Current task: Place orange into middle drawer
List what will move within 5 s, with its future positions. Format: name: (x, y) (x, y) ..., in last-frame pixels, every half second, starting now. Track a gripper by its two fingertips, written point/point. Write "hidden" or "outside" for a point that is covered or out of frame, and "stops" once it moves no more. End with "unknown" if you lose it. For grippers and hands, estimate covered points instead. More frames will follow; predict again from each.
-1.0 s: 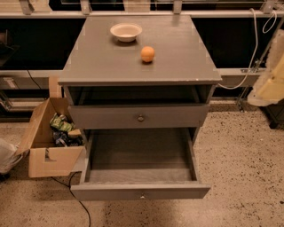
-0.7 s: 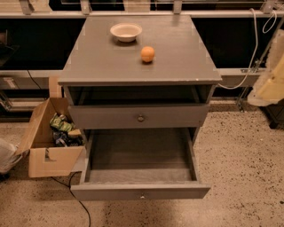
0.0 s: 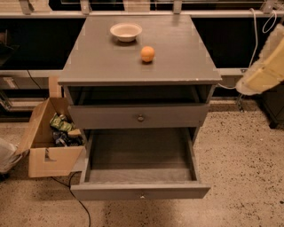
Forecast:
robot gripper with yellow fingers: (238, 89)/(282, 18) (229, 90)/(268, 20) (219, 90)/(253, 23) (215, 86)/(251, 22) (205, 74)/(241, 21) (188, 65)/(223, 25) (171, 61)/(203, 32) (160, 62)/(190, 35) (150, 63)/(179, 39) (144, 61)/(170, 40) (139, 60)/(163, 42)

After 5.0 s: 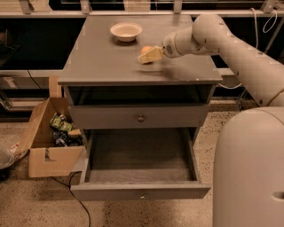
orange: (148, 54) (147, 53) (145, 52) (151, 54) (156, 68) (155, 91) (151, 126) (152, 131) (153, 147) (152, 154) (148, 160)
robot gripper with yellow fingers: (139, 60)/(163, 42) (138, 57)/(147, 48) (138, 55)/(145, 47) (144, 60)/(151, 46) (149, 75)/(155, 60) (148, 97)/(154, 83) (146, 132)/(151, 118) (146, 137)/(151, 123) (147, 151)/(153, 140) (146, 158)/(152, 148) (143, 164)/(149, 154)

